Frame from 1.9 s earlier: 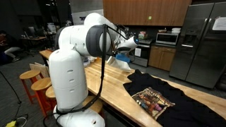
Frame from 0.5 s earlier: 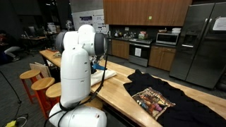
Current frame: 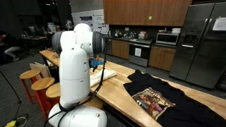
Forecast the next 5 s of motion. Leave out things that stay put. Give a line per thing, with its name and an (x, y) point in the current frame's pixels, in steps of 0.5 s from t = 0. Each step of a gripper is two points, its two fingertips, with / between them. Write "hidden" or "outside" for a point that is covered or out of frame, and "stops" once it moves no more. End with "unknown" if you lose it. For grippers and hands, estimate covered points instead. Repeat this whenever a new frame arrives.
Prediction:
cream cloth: (100, 77) (100, 77) (100, 77) (100, 77) (101, 77) (103, 78) (105, 79) (106, 81) stops
gripper: (93, 73)/(88, 74) (104, 69)/(98, 72) (111, 70)/(105, 73) (112, 71)/(106, 74) (114, 74)/(108, 76) (115, 77)/(113, 78) (117, 80)/(117, 81) (118, 85)/(118, 85) (115, 86)/(112, 86) (114, 78)/(107, 80) (109, 76)/(102, 77)

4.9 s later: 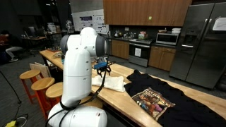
gripper: (110, 76)/(103, 78) (105, 76)/(98, 78) (101, 75)/(94, 77) (98, 73)/(91, 76) (97, 73)/(89, 74) (97, 74)/(90, 75) (99, 75)/(92, 76) (101, 76)/(94, 77) (101, 76)/(96, 77) (98, 76)/(98, 76) (98, 74)/(97, 74)

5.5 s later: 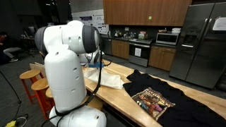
cream cloth: (104, 78) (107, 76) (112, 75) (115, 78) (117, 83) (118, 85) stops
gripper: (98, 69)/(97, 69) (102, 64)/(102, 64) (113, 63)/(112, 63) (121, 70)/(120, 70) (124, 80)/(123, 80) (126, 82)/(125, 82) (129, 77)/(124, 78) (124, 69)/(116, 71) (121, 73)/(113, 74) (119, 79)/(112, 80) (118, 84)/(111, 83)

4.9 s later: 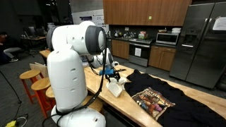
cream cloth: (117, 86) (115, 84) (112, 81) (109, 79) stops
gripper: (119, 83)/(111, 83) (117, 83)/(109, 82) (114, 80)/(106, 79) (110, 78)/(102, 78) (108, 72)/(100, 74) (113, 71)/(106, 74) (115, 74)/(107, 77) (115, 74)/(108, 77) (116, 71)/(108, 73) (116, 65)/(108, 65) (116, 63)/(109, 61)

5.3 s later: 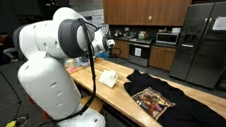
gripper: (116, 61)/(109, 60) (116, 58)/(110, 55) (119, 59)/(113, 57) (122, 62)/(117, 60) (124, 62)/(119, 60) (127, 62)/(121, 60) (128, 62)/(122, 61) (123, 60)/(118, 59) (123, 60)/(117, 59) (125, 61)/(120, 59) (131, 63)/(126, 61)

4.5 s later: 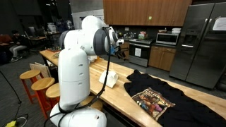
gripper: (124, 60)/(119, 59) (131, 63)/(126, 61) (133, 66)/(127, 63) (135, 68)/(129, 66) (135, 68)/(129, 66) (136, 69)/(130, 67) (136, 70)/(130, 68) (136, 70)/(130, 68) (135, 70)/(129, 68) (134, 69)/(128, 67) (134, 71)/(128, 69)

